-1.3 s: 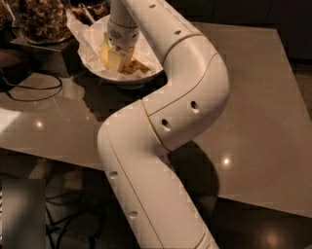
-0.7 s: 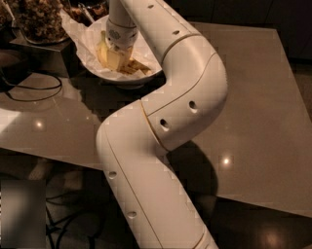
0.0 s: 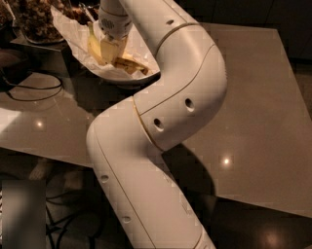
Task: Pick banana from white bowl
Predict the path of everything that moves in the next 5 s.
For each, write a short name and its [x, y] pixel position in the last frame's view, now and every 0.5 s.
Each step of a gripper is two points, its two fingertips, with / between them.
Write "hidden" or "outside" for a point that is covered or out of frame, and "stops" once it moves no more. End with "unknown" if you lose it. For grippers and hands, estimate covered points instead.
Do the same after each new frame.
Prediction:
yellow banana: [110, 55] [110, 52] [110, 45] [108, 45] [106, 44] [106, 43] [108, 47] [111, 54] [113, 56] [114, 58] [118, 62]
robot gripper: [108, 64]/[117, 57] [108, 63]/[117, 55] [109, 57]/[117, 49] [107, 57]/[116, 49] [105, 56]/[114, 48] [105, 55]/[114, 46] [106, 58]/[115, 49] [107, 65]/[116, 56] [108, 67]/[117, 58] [109, 69]/[118, 60] [113, 73]/[122, 65]

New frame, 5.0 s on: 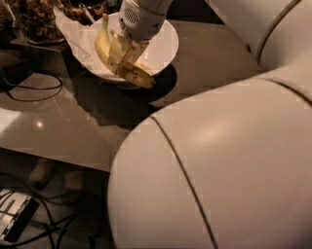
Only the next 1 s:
yellow banana: [118, 62] [122, 67] [125, 71]
robot gripper: [113, 73]/[122, 65] [115, 77]/[126, 69] [118, 81]/[129, 73]

